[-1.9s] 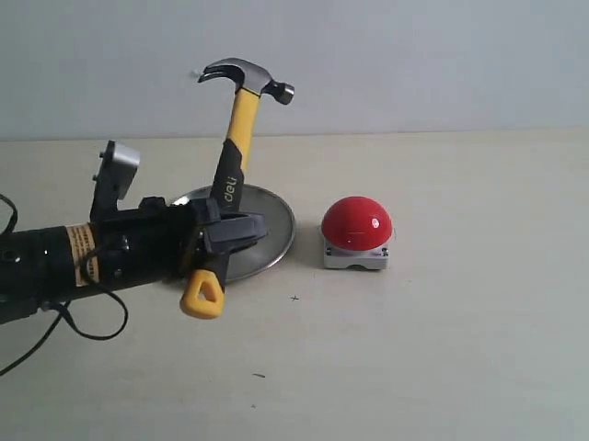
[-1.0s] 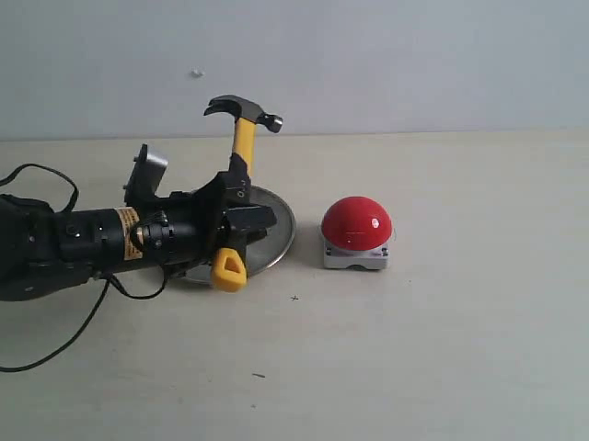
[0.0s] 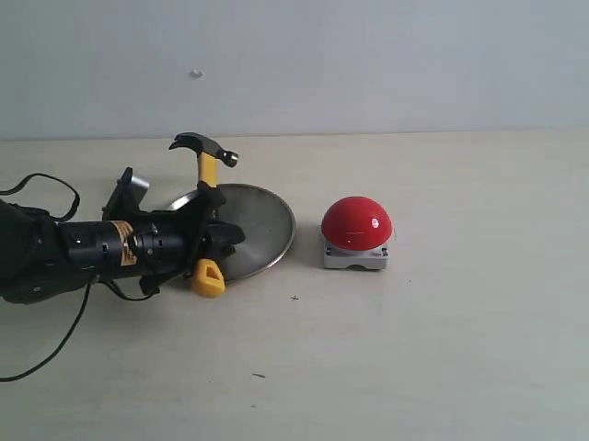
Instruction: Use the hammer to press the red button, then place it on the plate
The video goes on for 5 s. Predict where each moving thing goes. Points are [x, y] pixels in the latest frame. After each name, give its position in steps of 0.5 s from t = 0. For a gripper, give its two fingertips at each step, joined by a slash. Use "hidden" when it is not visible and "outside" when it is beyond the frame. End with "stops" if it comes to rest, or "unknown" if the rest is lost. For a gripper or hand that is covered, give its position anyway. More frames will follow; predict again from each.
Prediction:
yellow and black claw hammer: [208, 212] [207, 223] [204, 227] [205, 229] [206, 232] [202, 232] [205, 231] [207, 228] [207, 232] stops
robot's left gripper: [234, 245]/[245, 232] [233, 256]/[244, 243] [227, 263]/[239, 251] [232, 264]/[245, 249] [236, 272]/[252, 255] [227, 274]/[243, 257] [230, 276]/[254, 250] [228, 279]/[257, 248] [198, 279]/[226, 249] [177, 229]/[194, 202] [117, 175]/[117, 175]

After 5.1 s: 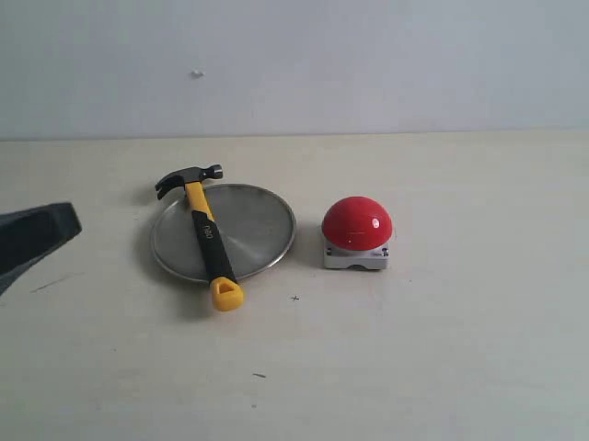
robot's left gripper: [86, 215]/[86, 215] outside outside outside outside outside stops

